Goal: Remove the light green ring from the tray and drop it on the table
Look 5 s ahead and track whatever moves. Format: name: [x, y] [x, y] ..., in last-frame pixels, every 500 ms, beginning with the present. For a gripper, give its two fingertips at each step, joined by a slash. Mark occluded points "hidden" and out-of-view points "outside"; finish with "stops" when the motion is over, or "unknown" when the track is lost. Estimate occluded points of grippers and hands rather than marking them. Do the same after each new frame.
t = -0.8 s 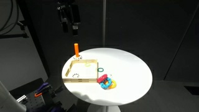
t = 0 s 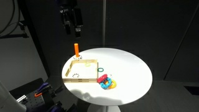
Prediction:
gripper: [77, 38]/[69, 36] [87, 44]/[79, 41] [91, 47]/[84, 43] [90, 50]/[83, 46] [90, 50]/[83, 46] [91, 53]/[84, 49] [92, 56]/[85, 53] [92, 62]/[86, 58] [92, 65]/[86, 62] [93, 66]/[87, 63] [94, 66]/[88, 63]

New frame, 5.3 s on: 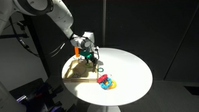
light green ring: [88, 65] [88, 65] [89, 65] [90, 64] [92, 63] [95, 60] [98, 62] [102, 67] [104, 70] stops
gripper: [94, 66]/[88, 63] [95, 67]/[89, 64] [95, 66]/[92, 65] [94, 66]/[93, 65] [95, 62]/[93, 62] [97, 58]/[96, 58] [101, 64]/[100, 63] [104, 70]/[102, 69] [104, 69]/[99, 66] [95, 64]/[89, 59] [87, 55]/[80, 50]

